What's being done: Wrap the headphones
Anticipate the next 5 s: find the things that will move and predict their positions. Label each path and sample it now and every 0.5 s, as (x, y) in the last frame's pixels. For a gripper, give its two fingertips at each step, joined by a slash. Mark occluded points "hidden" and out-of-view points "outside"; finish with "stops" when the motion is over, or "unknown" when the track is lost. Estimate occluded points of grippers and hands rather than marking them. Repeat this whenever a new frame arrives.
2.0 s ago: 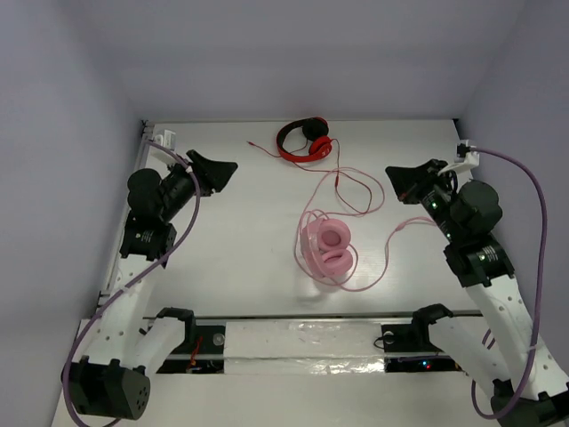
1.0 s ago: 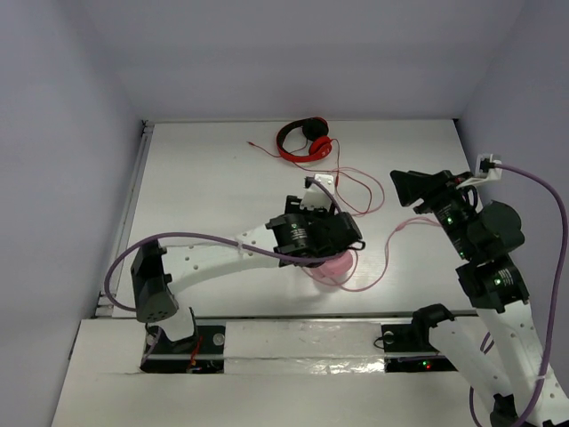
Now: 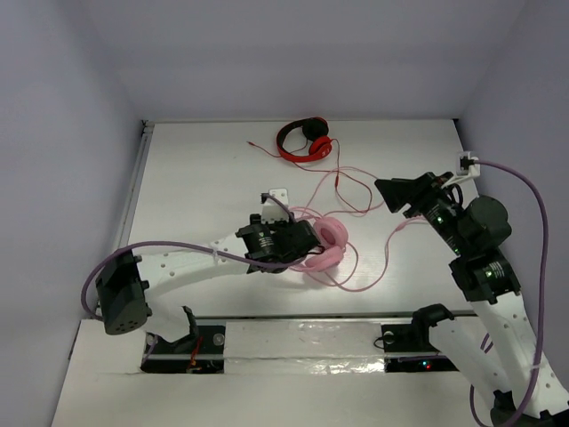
pink headphones: (317, 244) (303, 245) (297, 245) (297, 245) (298, 244) (290, 229) (272, 164) (277, 143) (282, 115) (279, 98) (265, 100)
robot's left gripper: (264, 238)/(283, 237) (259, 235)/(282, 232) (251, 246)/(274, 242) (248, 258)/(269, 254) (259, 248)/(265, 246) (250, 221)/(254, 221) (221, 156)/(226, 155) (233, 123)/(237, 123) (234, 78)/(239, 78) (231, 77)/(235, 76) (219, 91)/(222, 89)
robot's right gripper: (376, 180)/(390, 179) (371, 180)/(384, 179) (367, 180)/(380, 180) (365, 182)/(378, 182) (365, 183)/(378, 183) (363, 180)/(363, 180) (330, 196)/(346, 191) (319, 201)/(334, 194) (304, 205)/(317, 199) (323, 194)/(323, 194) (315, 222)/(330, 215)

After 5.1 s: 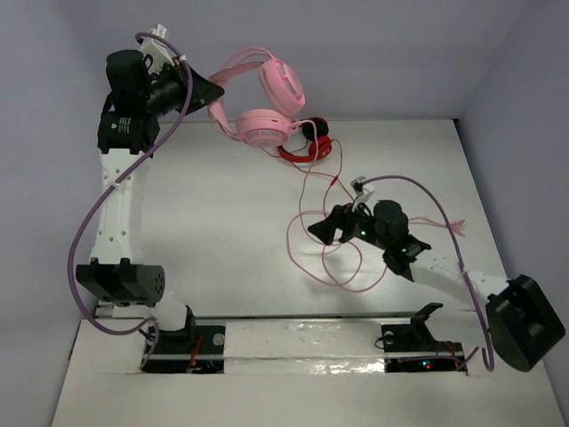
pink headphones: (261, 101) (260, 95) (247, 80) (239, 108) (251, 151) (279, 171) (291, 199) (293, 215) (298, 218) (295, 214) (289, 194)
robot's left gripper: (220, 90)/(223, 88) (221, 85)/(224, 84) (203, 65)/(206, 63) (200, 95)/(203, 93) (202, 163)/(205, 160) (238, 171)/(242, 170) (254, 190)/(258, 189) (264, 188)/(268, 189) (274, 187)/(278, 188) (278, 178)/(280, 179) (269, 159)/(271, 160)
robot's right gripper: (307, 228)/(322, 221) (298, 234)/(314, 226) (301, 238)/(312, 233) (302, 241)/(302, 241) (298, 233)/(298, 233) (270, 233)/(270, 233) (284, 213)/(284, 213) (319, 192)/(319, 192) (337, 192)/(338, 192) (336, 196)/(339, 195) (309, 206)/(315, 203)

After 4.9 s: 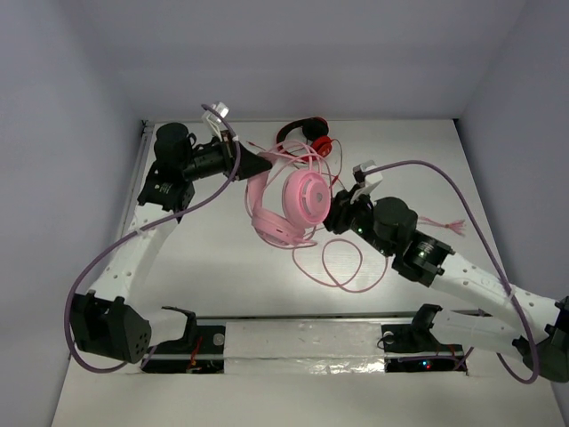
pink headphones: (290, 198) (282, 181) (274, 164) (268, 145) (268, 130) (269, 121) (261, 125) (269, 144) (286, 181) (289, 209) (296, 237)
robot's left gripper: (270, 163)/(272, 164) (260, 146)/(262, 146) (261, 141)/(262, 140) (250, 115)/(251, 114) (247, 110)/(248, 108) (246, 106)/(247, 105) (222, 136)/(225, 133) (220, 153)/(224, 150) (238, 178)/(243, 177) (247, 193)/(251, 193) (263, 207)/(267, 209)
robot's right gripper: (314, 202)/(320, 200) (295, 206)/(304, 200) (280, 209)/(291, 202) (280, 221)/(291, 216) (285, 236)/(294, 232) (288, 242)/(288, 242) (280, 254)/(280, 254) (272, 269)/(272, 269) (286, 249)/(286, 249) (310, 225)/(310, 225) (330, 203)/(330, 203)

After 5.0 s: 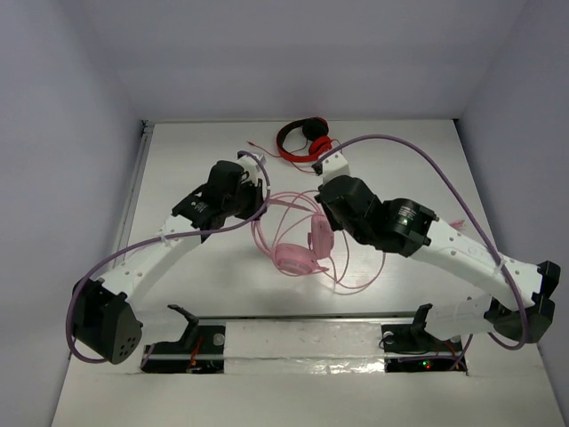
pink headphones: (296, 237) (291, 228) (292, 222) (285, 196) (273, 170) (267, 150) (265, 135) (269, 156) (278, 200) (288, 244) (293, 238)
robot's left gripper: (263, 207)/(267, 209) (264, 199)/(267, 199) (270, 188)/(272, 189) (264, 156)/(266, 157) (254, 139)/(255, 139) (241, 121)/(243, 120) (222, 136)/(224, 134) (216, 156)/(220, 153) (243, 176)/(248, 176) (259, 205)/(264, 207) (267, 197)/(271, 199)
robot's right gripper: (330, 203)/(330, 203) (340, 206)/(340, 206) (331, 202)/(331, 202) (297, 219)/(303, 216) (292, 224)/(300, 221) (293, 227)/(294, 227) (272, 255)/(272, 255) (258, 269)/(258, 269) (288, 234)/(288, 234) (309, 226)/(309, 226) (335, 212)/(339, 210)

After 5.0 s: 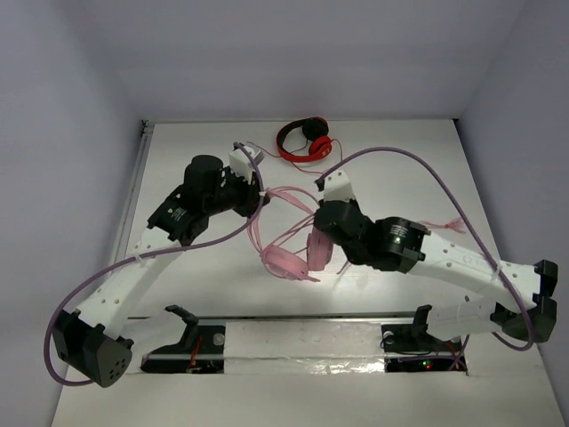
pink headphones: (293, 238) (288, 228) (272, 197) (257, 169) (253, 149) (246, 126) (246, 144) (271, 178) (275, 216) (290, 243) (292, 232)
robot's left gripper: (267, 197)/(271, 199) (264, 185)/(267, 188) (253, 162)/(255, 164) (240, 129)/(241, 130) (233, 121)/(233, 121) (215, 136)/(216, 133) (200, 157)/(203, 153) (227, 171)/(232, 170) (236, 189)/(241, 191) (262, 205)/(267, 207) (266, 193)/(269, 196)
robot's right gripper: (336, 211)/(339, 210) (337, 205)/(340, 204) (310, 208)/(319, 205) (295, 218)/(305, 213) (292, 224)/(292, 224) (269, 269)/(269, 269) (255, 268)/(255, 268) (259, 275)/(259, 275) (295, 248)/(295, 248) (325, 227)/(325, 227) (333, 215)/(333, 215)

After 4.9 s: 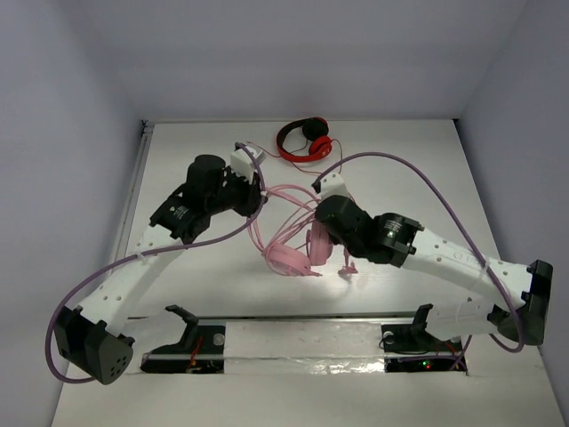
pink headphones: (293, 234) (289, 226) (291, 212) (294, 203) (298, 190) (288, 160) (285, 163) (280, 185) (281, 187) (282, 189) (289, 224)
robot's left gripper: (265, 196)/(269, 199) (267, 183)/(270, 186) (266, 168)/(269, 170) (266, 163)/(269, 164) (264, 158)/(266, 158) (245, 163)/(247, 160) (236, 168)/(239, 165) (234, 194)/(238, 191) (234, 200)/(238, 198) (237, 205)/(241, 203) (239, 212)/(244, 210)
robot's right gripper: (336, 218)/(336, 218) (317, 202)/(323, 200) (309, 206)/(320, 203) (307, 201)/(315, 199) (299, 207)/(301, 206) (278, 223)/(279, 223) (267, 224)/(267, 225) (259, 231)/(260, 232) (263, 222)/(263, 224) (270, 209)/(269, 213) (257, 182)/(256, 194)

